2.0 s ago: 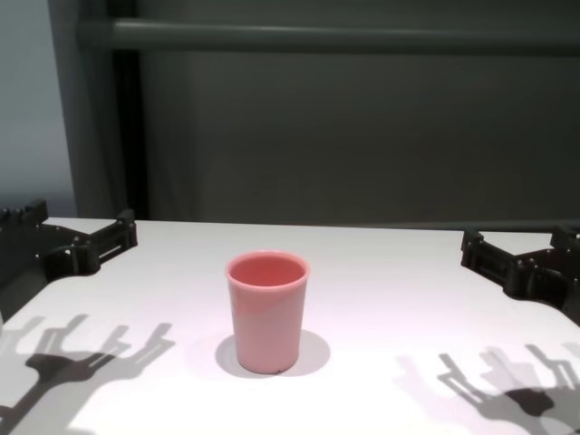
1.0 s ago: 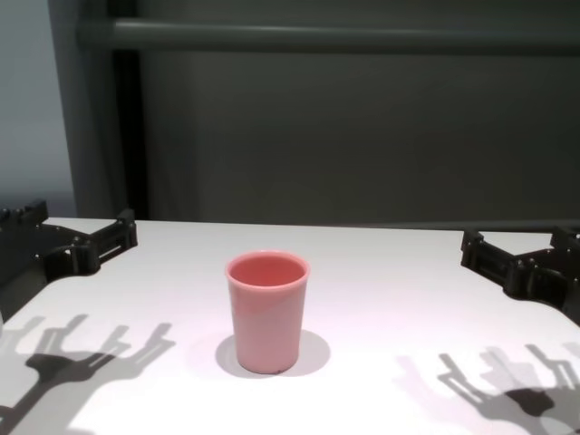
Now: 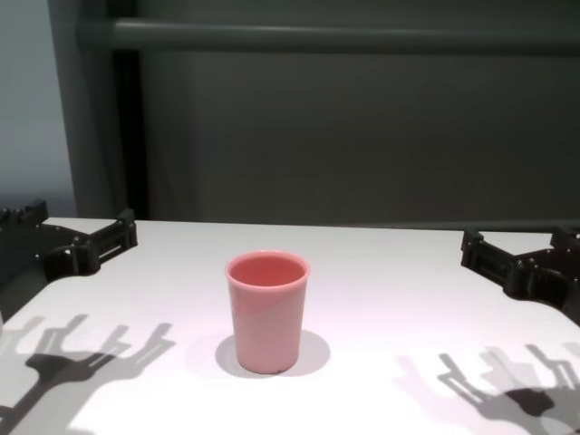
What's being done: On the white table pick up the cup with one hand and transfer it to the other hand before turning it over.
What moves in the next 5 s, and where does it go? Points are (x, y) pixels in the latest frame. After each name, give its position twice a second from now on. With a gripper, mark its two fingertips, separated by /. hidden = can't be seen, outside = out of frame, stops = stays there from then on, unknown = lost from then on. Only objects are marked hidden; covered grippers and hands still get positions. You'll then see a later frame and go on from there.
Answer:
robot's left gripper: (42, 208)/(123, 216) (42, 208)/(123, 216) (42, 208)/(123, 216) (42, 208)/(123, 216) (42, 208)/(123, 216) (42, 208)/(123, 216) (42, 208)/(123, 216) (42, 208)/(123, 216) (44, 206)/(125, 215) (45, 189)/(124, 205) (49, 127)/(121, 162)

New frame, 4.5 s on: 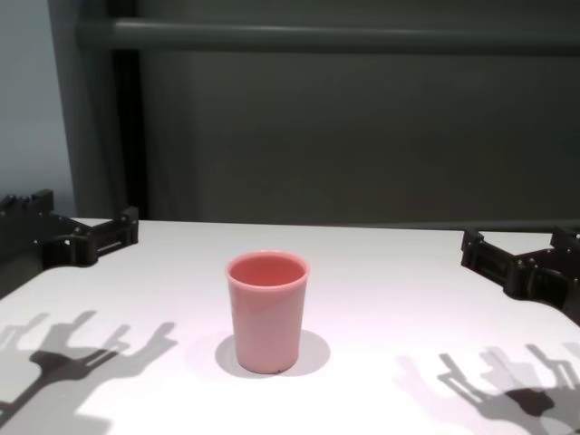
robot's left gripper: (45, 189)/(124, 205) (49, 127)/(121, 162) (95, 77)/(148, 137) (157, 100)/(180, 178) (202, 155)/(199, 241) (238, 199)/(217, 286) (264, 227)/(235, 311) (272, 252)/(237, 333) (274, 272)/(236, 351) (276, 291)/(239, 364) (273, 309)/(248, 359)

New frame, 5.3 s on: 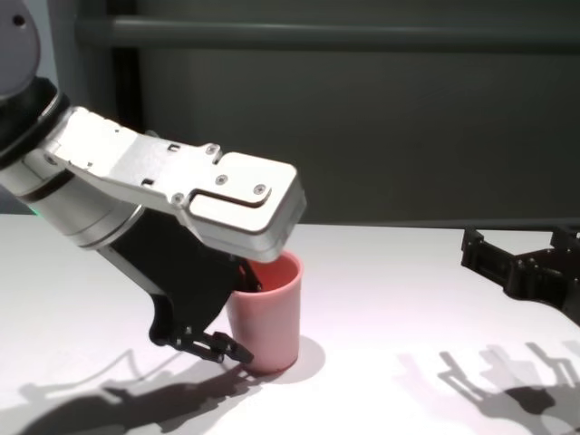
pink plastic cup: (263, 311) (256, 293) (251, 246) (270, 155) (308, 83) (351, 34) (394, 18) (409, 14) (412, 9) (412, 13) (411, 14)
robot's left gripper: (266, 317)/(251, 348) (257, 314)/(253, 324) (260, 266)/(260, 272) (283, 177)/(285, 182) (324, 90)/(327, 94) (369, 35)/(372, 37) (408, 14)/(411, 16) (426, 6)/(429, 7) (430, 2)/(433, 3) (429, 5)/(433, 6) (429, 7)/(433, 8)

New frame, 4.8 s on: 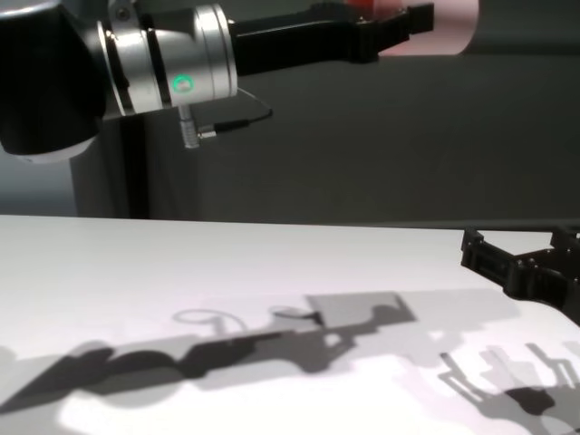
robot's right gripper: (470, 228)/(556, 227) (464, 236)/(545, 240) (467, 212)/(537, 234) (484, 145)/(530, 192) (481, 95)/(502, 161) (482, 72)/(482, 147) (481, 73)/(478, 148) (483, 71)/(476, 148) (512, 25)/(487, 111) outside/(492, 69) outside/(470, 64)

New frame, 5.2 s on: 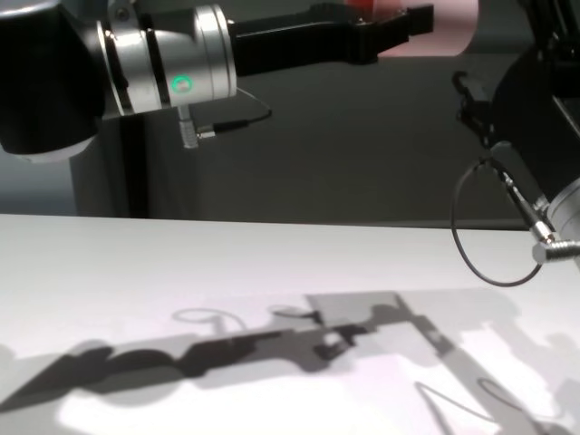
robot's right gripper: outside/(463, 65) outside/(457, 71) outside/(456, 69) outside/(446, 61) outside/(438, 55) outside/(432, 46) outside/(419, 44) outside/(410, 46) outside/(410, 45) outside/(411, 45) outside/(414, 39)

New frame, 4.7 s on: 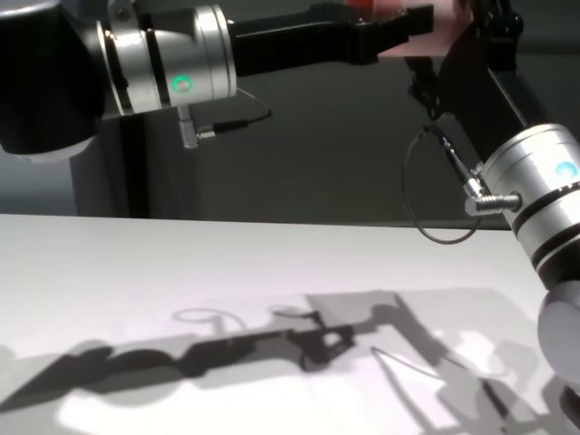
robot's left gripper: (429, 8)/(432, 9) (428, 8)/(432, 9) (428, 8)/(432, 9) (429, 8)/(433, 9) (428, 5)/(442, 9) (395, 6)/(425, 16) (309, 24)/(355, 38) (213, 66)/(274, 76) (132, 99)/(202, 103) (118, 126)/(193, 128) (137, 148)/(212, 151)

